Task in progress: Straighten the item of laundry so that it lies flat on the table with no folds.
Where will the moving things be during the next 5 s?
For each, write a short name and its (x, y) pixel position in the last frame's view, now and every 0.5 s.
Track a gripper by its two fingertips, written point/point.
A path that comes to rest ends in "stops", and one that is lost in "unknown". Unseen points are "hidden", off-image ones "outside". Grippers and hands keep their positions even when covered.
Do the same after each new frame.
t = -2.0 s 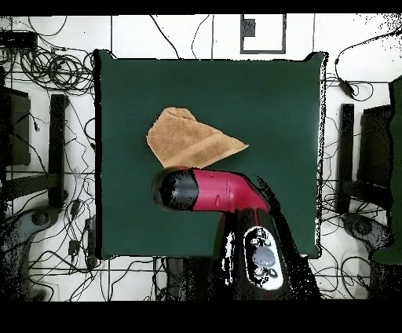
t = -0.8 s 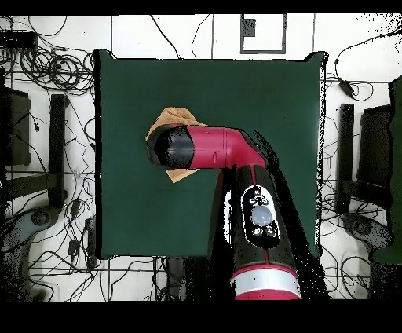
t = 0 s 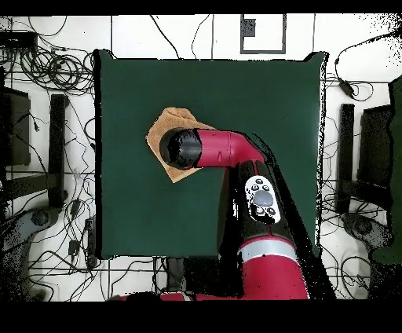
gripper: (183, 140)/(196, 139) (185, 138)/(197, 136) (185, 144)/(197, 142) (186, 144)/(196, 143) (191, 143)/(191, 143) (191, 148)/(191, 148) (186, 175)/(186, 175) (183, 182)/(183, 182) (182, 173)/(182, 173) (175, 173)/(186, 171) (169, 164)/(181, 161)

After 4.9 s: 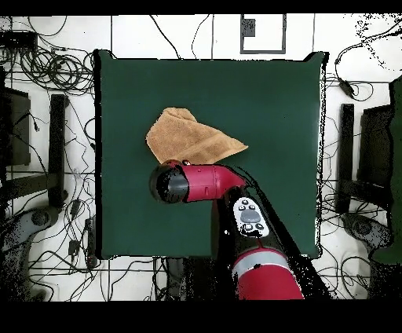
orange towel: (188, 144) (188, 144) (188, 144) (188, 144) (188, 144) (188, 144) (188, 144) (188, 144) (187, 148) (182, 167) (178, 187)
gripper: (171, 167)/(183, 164) (164, 152)/(176, 149) (165, 149)/(177, 146) (169, 154)/(181, 152) (172, 165)/(183, 163) (171, 168)/(183, 166) (175, 166)/(180, 165) (178, 165)/(178, 165) (177, 167)/(177, 167) (169, 195)/(169, 195) (163, 223)/(163, 223)

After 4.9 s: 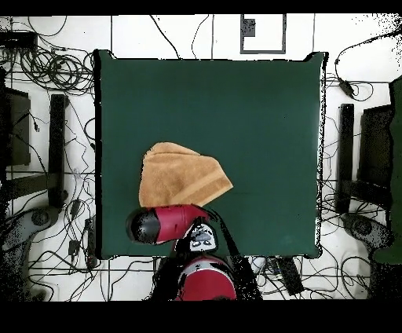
orange towel: (179, 183) (177, 196) (177, 196) (177, 197) (177, 197) (177, 197) (177, 196) (177, 195) stops
gripper: (164, 218)/(164, 218) (162, 229)/(162, 229) (156, 232)/(167, 228) (157, 226)/(168, 223) (161, 210)/(172, 208) (168, 188)/(180, 186) (172, 178)/(183, 176) (173, 173)/(184, 171) (173, 166)/(185, 164) (173, 158)/(185, 157) (173, 150)/(186, 148)

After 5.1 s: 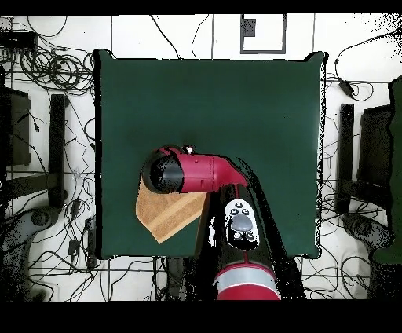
orange towel: (177, 193) (177, 193) (177, 193) (177, 193) (177, 193) (177, 193) (177, 193) (177, 192) (177, 189) (178, 182) (178, 179)
gripper: (173, 149)/(186, 147) (173, 149)/(185, 147) (168, 155)/(179, 153) (168, 159)/(179, 157) (169, 158)/(180, 157) (169, 158)/(180, 156) (173, 157)/(173, 157) (173, 156)/(173, 156) (173, 148)/(173, 148) (172, 137)/(172, 137) (172, 133)/(172, 133)

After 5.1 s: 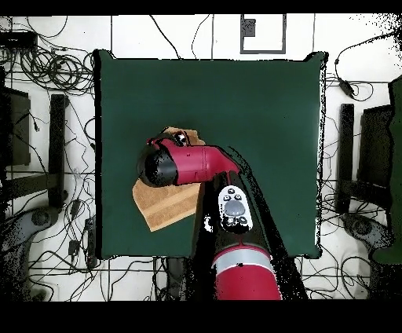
orange towel: (178, 178) (178, 177) (178, 173) (179, 166) stops
gripper: (172, 133)/(172, 133) (170, 131)/(170, 131) (171, 123)/(175, 122) (167, 114)/(179, 111) (163, 113)/(176, 109) (165, 122)/(177, 118) (169, 133)/(181, 129) (185, 141)/(197, 137) (191, 141)/(203, 138) (183, 142)/(195, 138) (154, 142)/(166, 137)

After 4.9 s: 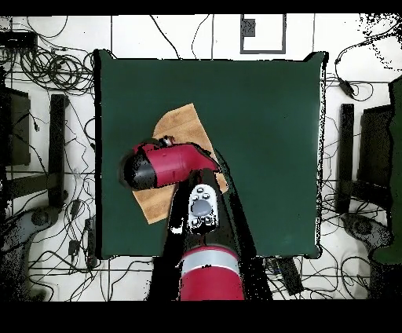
gripper: (157, 142)/(169, 138) (143, 137)/(155, 135) (158, 140)/(170, 140) (164, 144)/(175, 145) (164, 144)/(175, 145) (164, 141)/(175, 143) (175, 138)/(187, 141) (188, 148)/(200, 151) (193, 163)/(205, 166) (191, 172)/(202, 174) (194, 171)/(205, 174)

